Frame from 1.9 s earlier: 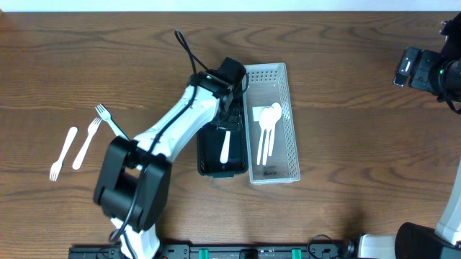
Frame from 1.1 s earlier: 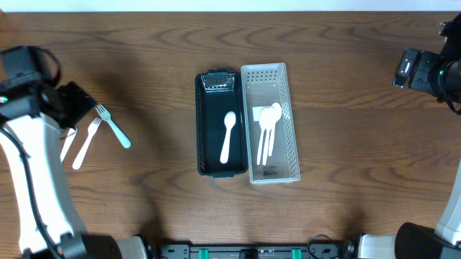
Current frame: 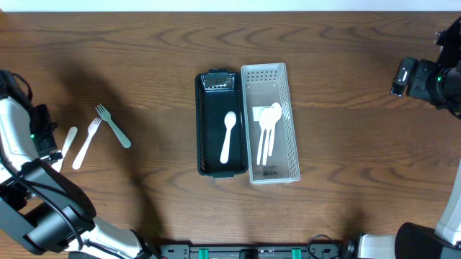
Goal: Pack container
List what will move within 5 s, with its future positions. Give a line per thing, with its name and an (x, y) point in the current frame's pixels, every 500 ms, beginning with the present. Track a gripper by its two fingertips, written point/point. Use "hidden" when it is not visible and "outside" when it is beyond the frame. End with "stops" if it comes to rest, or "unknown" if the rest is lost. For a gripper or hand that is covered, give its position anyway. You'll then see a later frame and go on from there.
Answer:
white plastic fork: (63, 154) (63, 154) (63, 154) (65, 154) (71, 156) (74, 155) (85, 137) (111, 109) (150, 117) (189, 124) (211, 132)
white plastic fork: (87, 143) (87, 143) (87, 143) (87, 143) (91, 146) (97, 151) stops
robot's left gripper: (52, 163)/(42, 132) (58, 178)/(45, 149) (66, 181)/(55, 154) (65, 177)/(59, 162) (63, 173)/(60, 166) (63, 169)/(60, 163) (61, 152)/(60, 145) (96, 98)/(100, 91) (172, 92)/(180, 90) (186, 104)/(194, 104) (208, 110)/(215, 111)
robot's right gripper: (396, 82)/(442, 96) (396, 84)/(442, 98) (394, 90)/(440, 103) (393, 93)/(440, 106) stops

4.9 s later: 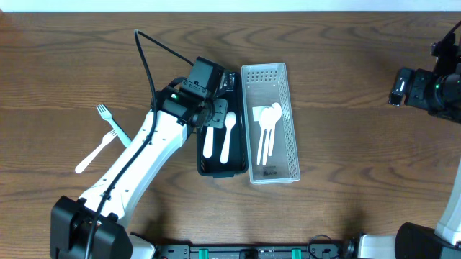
white plastic fork: (210, 130) (215, 137) (211, 143) (207, 146) stops
mint green plastic fork: (115, 126) (115, 126) (115, 126) (115, 126) (115, 126) (115, 126) (115, 126) (115, 126) (120, 124) (145, 116) (171, 107)
robot's left gripper: (207, 110)/(215, 111) (214, 119)/(221, 120) (203, 124)/(231, 131) (161, 77)/(201, 84) (57, 118)/(88, 90) (78, 122)/(105, 100) (90, 129)/(115, 109) (100, 128)/(116, 114) (107, 127)/(116, 120) (111, 125)/(112, 124) (132, 89)/(133, 89)
robot's right gripper: (393, 95)/(439, 108) (392, 95)/(438, 109) (391, 96)/(437, 109) (391, 95)/(437, 109) (391, 96)/(437, 109) (391, 97)/(436, 111) (390, 98)/(436, 112) stops

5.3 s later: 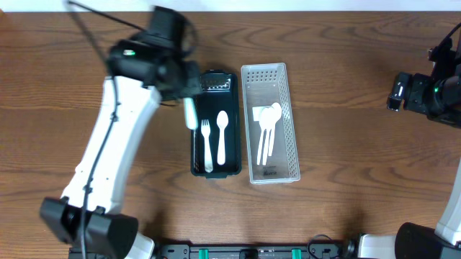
white plastic fork: hidden (97, 151) (97, 151) (97, 151) (99, 150) (99, 150) (99, 150) (99, 149) (101, 149) (106, 147) (106, 147)
mint green plastic fork: (188, 101) (200, 115) (204, 127) (207, 136) stops
robot's left gripper: (188, 89)/(190, 89) (211, 121)/(212, 121) (199, 119)/(214, 122) (118, 75)/(147, 72) (81, 120)/(96, 104) (109, 146)/(102, 124) (103, 149)/(93, 133) (110, 154)/(102, 140) (111, 153)/(103, 139) (110, 148)/(110, 145) (110, 147)/(110, 146)

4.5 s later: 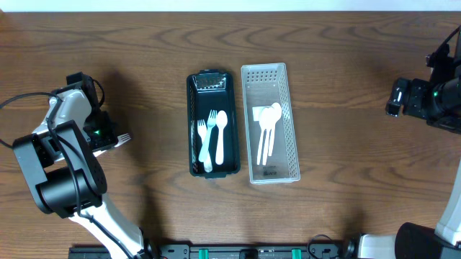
white plastic fork: (106, 147) (106, 147) (113, 139) (130, 120) (160, 114) (193, 116) (201, 120) (205, 124) stops
robot's left gripper: (110, 148)/(109, 144) (110, 147)/(110, 146) (111, 146)/(111, 145) (119, 118)/(119, 118) (182, 109)/(183, 109) (193, 114)/(193, 114) (202, 121)/(202, 121) (193, 123)/(219, 125) (185, 98)/(213, 102) (149, 94)/(150, 94) (176, 122)/(177, 122)

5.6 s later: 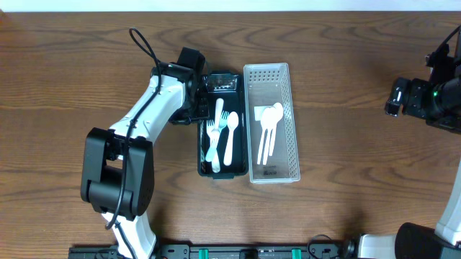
robot's left gripper: (192, 120)/(193, 120) (145, 103)/(172, 98) (112, 49)/(152, 44) (95, 64)/(140, 60) (101, 127)/(145, 123) (91, 146)/(136, 138) (97, 162)/(140, 156) (101, 177)/(142, 172) stops
robot's right gripper: (388, 107)/(434, 121) (386, 64)/(432, 74) (361, 18)/(404, 18) (377, 56)/(425, 59) (368, 130)/(415, 136) (363, 140)/(409, 145) (353, 164)/(395, 168) (350, 185)/(392, 188) (361, 158)/(407, 164) (355, 134)/(399, 138) (339, 143)/(379, 143)

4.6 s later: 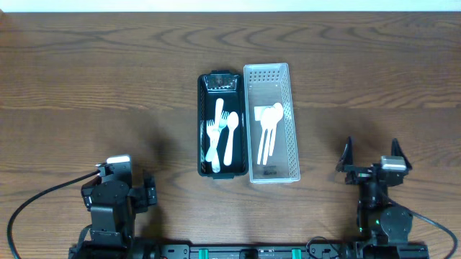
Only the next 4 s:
robot's left gripper: (101, 177)/(142, 173) (101, 177)/(142, 173) (101, 177)/(142, 173) (99, 181)/(141, 176) (113, 145)/(155, 143) (127, 146)/(166, 146) stops
robot's right gripper: (349, 137)/(391, 140) (339, 143)/(379, 143) stops

